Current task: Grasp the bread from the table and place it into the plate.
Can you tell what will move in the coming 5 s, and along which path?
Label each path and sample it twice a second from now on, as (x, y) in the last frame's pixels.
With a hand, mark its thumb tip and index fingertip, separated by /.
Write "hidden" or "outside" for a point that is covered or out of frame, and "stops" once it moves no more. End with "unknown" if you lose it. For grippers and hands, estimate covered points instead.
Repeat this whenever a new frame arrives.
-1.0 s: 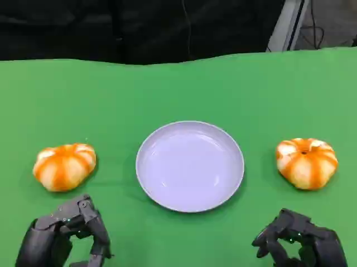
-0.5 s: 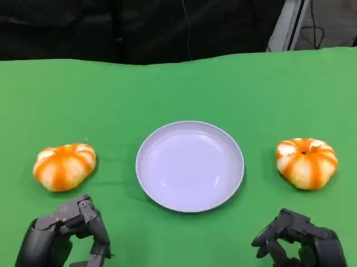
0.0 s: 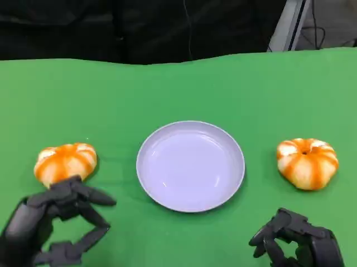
orange and white striped bread: (65, 167) (65, 167) (65, 167) (65, 165) (66, 158) (68, 151) (68, 148) (86, 146) (167, 140) (180, 154) (176, 159)
left robot hand: (108, 227)/(115, 202) (104, 205)/(112, 149) (94, 190)/(99, 145) (86, 177)/(90, 141) (88, 169)/(93, 142) (91, 162)/(96, 143) (92, 159)/(98, 143) (108, 159)/(114, 144) (181, 158)/(189, 148) (200, 174)/(210, 166) (199, 179)/(208, 170)

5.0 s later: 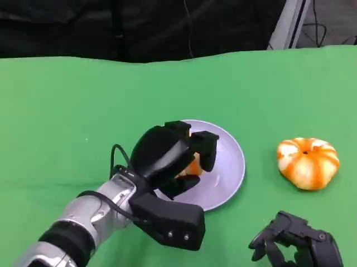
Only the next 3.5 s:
orange and white striped bread: (176, 159) (175, 166) stops
left robot hand: (199, 179)/(208, 170) (189, 192)/(214, 135) (183, 184)/(207, 127) (170, 172)/(183, 129) (119, 195)/(143, 186) (98, 211)/(114, 212) (96, 221)/(108, 225) (98, 228)/(109, 231)

